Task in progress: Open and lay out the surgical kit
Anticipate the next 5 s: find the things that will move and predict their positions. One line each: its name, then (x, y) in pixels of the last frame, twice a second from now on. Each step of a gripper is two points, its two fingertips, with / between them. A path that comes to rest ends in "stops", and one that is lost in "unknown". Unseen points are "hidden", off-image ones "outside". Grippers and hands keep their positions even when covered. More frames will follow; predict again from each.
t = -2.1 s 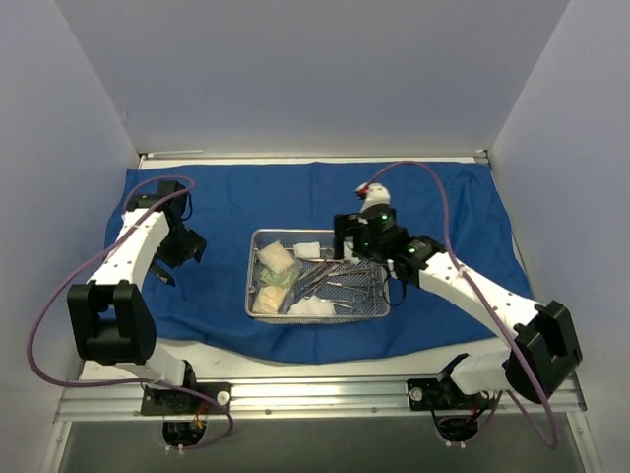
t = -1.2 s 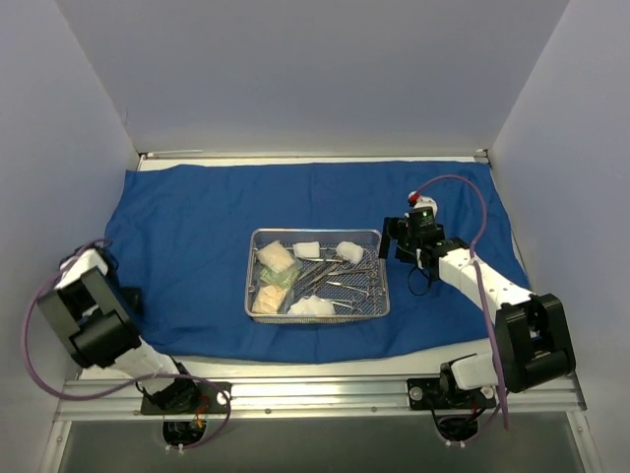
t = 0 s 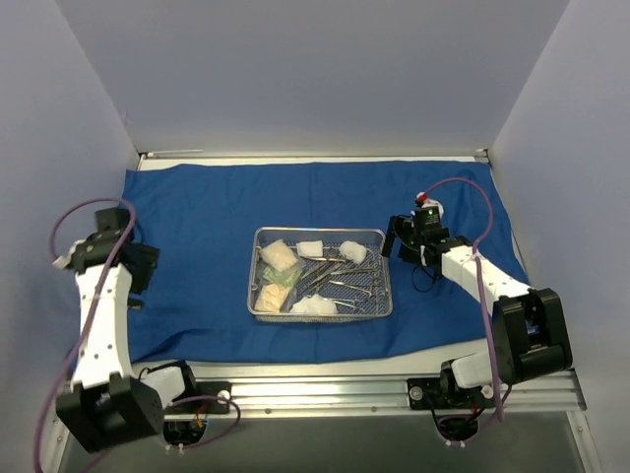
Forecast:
wire mesh instrument tray: (320, 274) (341, 270) (348, 266) (342, 254) (333, 230) (331, 225) stops
steel ring-handled forceps: (354, 288) (374, 287) (381, 284) (376, 266) (365, 239) (361, 234) stops
robot's left gripper: (141, 304)/(153, 269) (173, 275)/(190, 250) (178, 272)/(198, 251) (174, 266)/(196, 247) (172, 253)/(194, 235) (171, 247)/(193, 230) (169, 250)/(192, 232) stops
robot's right gripper: (386, 252)/(417, 260) (409, 248)/(439, 260) (396, 257)/(412, 259) (392, 234)/(396, 235) (381, 209)/(386, 210) (372, 197)/(398, 203) (441, 233)/(469, 249) (434, 271)/(461, 290) (431, 302)/(457, 327) (470, 259)/(494, 285) (506, 277)/(523, 302)

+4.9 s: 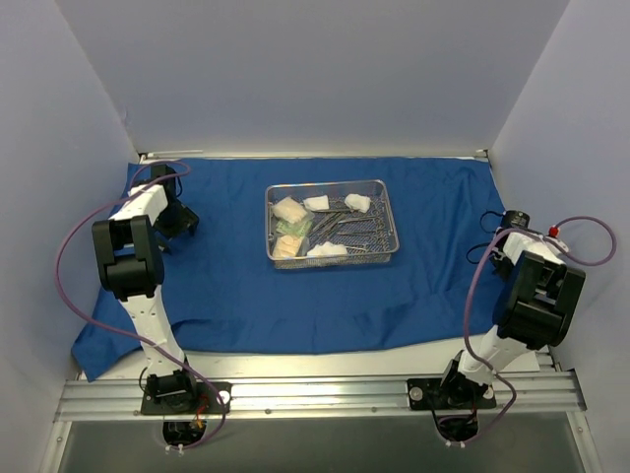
robot's left gripper: (170, 254)/(191, 235) (170, 254)/(191, 235) (170, 254)/(191, 235) (166, 255)/(187, 235) (167, 256)/(187, 235) (175, 253)/(197, 232) (192, 266)/(217, 248) (191, 275)/(216, 257) stops
robot's right gripper: (507, 278)/(524, 303) (506, 275)/(521, 296) (519, 295)/(519, 295) (561, 338)/(561, 338) (558, 350)/(553, 370) (426, 219)/(457, 239) (278, 328)/(303, 304) (288, 319)/(305, 303) (287, 329)/(301, 314) (295, 343)/(296, 341) (296, 385)/(296, 385)

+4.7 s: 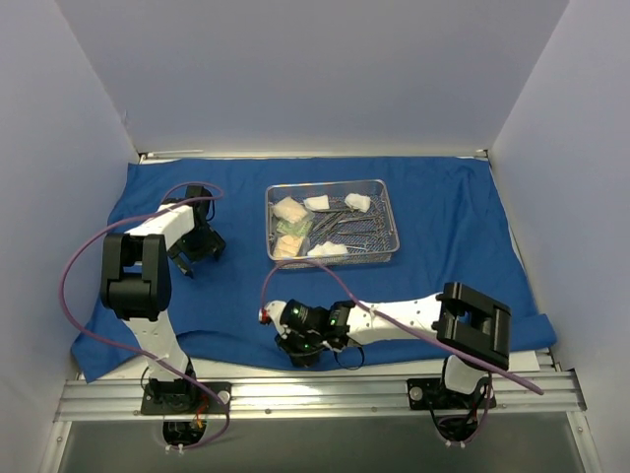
robot's left gripper: (191, 277)/(216, 260) (191, 275)/(215, 258) (190, 271)/(214, 254) (191, 267)/(215, 249) (191, 265)/(215, 247) (193, 254)/(216, 237) (191, 240)/(214, 223) (192, 232)/(215, 217) (190, 226)/(214, 211) (172, 215)/(198, 196) (189, 244)/(215, 227)
robot's right gripper: (297, 365)/(297, 365) (296, 391)/(297, 388) (295, 405)/(305, 383) (362, 275)/(388, 277) (452, 268)/(469, 280) (462, 242)/(476, 251) (466, 233)/(479, 241) (466, 230)/(479, 237) (463, 233)/(485, 245) (469, 261)/(494, 284) (491, 289)/(509, 317)

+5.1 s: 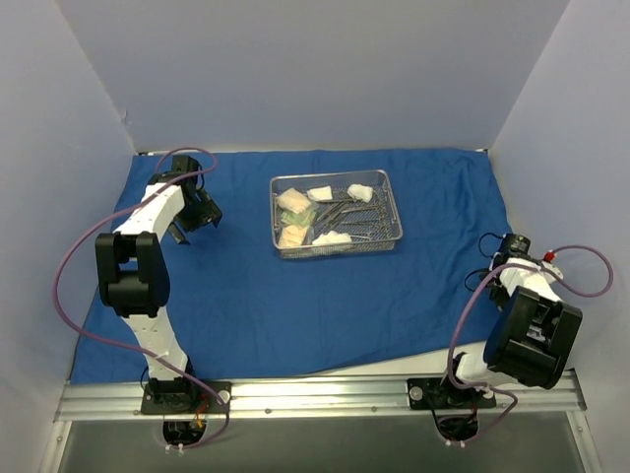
wire mesh instrument tray: (335, 214) (335, 214) (335, 214) (335, 214) (335, 214) (335, 214) (335, 214) (333, 213) (325, 209) (320, 204) (320, 201)
steel ring-handled forceps: (365, 223) (365, 223) (365, 223) (365, 223) (365, 223) (365, 223) (365, 223) (364, 222) (355, 220) (348, 215) (348, 212)
robot's left gripper: (189, 244)/(215, 227) (194, 238)/(219, 219) (193, 230)/(218, 211) (191, 226)/(217, 207) (219, 226)/(246, 209) (252, 233)/(280, 222) (259, 222)/(280, 217) (273, 221)/(276, 220) (265, 215)/(267, 215) (258, 209)/(261, 209) (257, 201)/(260, 201)
robot's right gripper: (492, 295)/(509, 323) (515, 306)/(526, 329) (558, 376)/(550, 400) (554, 313)/(559, 350) (433, 203)/(463, 222) (394, 175)/(423, 184) (386, 204)/(403, 205) (392, 209)/(393, 209) (382, 207)/(383, 207) (375, 200)/(376, 199) (375, 198)/(376, 198)

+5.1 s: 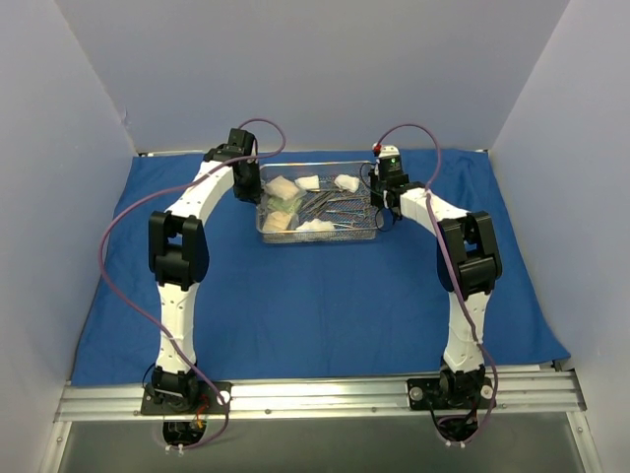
robot's left gripper: (257, 201)/(260, 200) (259, 196)/(262, 195) (259, 191)/(261, 191) (259, 189)/(262, 189) (248, 190)/(265, 186) (216, 154)/(248, 146) (188, 199)/(221, 186) (195, 217)/(227, 203) (204, 222)/(235, 209) stops
robot's right gripper: (375, 198)/(376, 198) (376, 196)/(377, 196) (376, 191)/(377, 191) (375, 189)/(377, 189) (371, 189)/(381, 188) (381, 143)/(414, 144) (393, 144)/(428, 143) (342, 189)/(368, 173) (341, 206)/(356, 192) (347, 200)/(356, 191) (349, 204)/(355, 197)

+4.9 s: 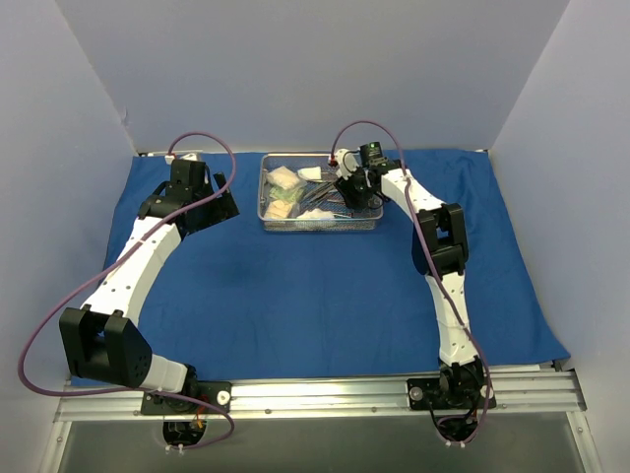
robot's right gripper: (349, 205)/(355, 197) (349, 203)/(350, 201) (346, 199)/(346, 199) (349, 200)/(351, 198) (353, 205)/(356, 202) (350, 202)/(352, 201) (350, 203)/(352, 203) (351, 204)/(352, 204) (352, 203)/(352, 203) (355, 200)/(355, 200) (353, 192)/(353, 192)

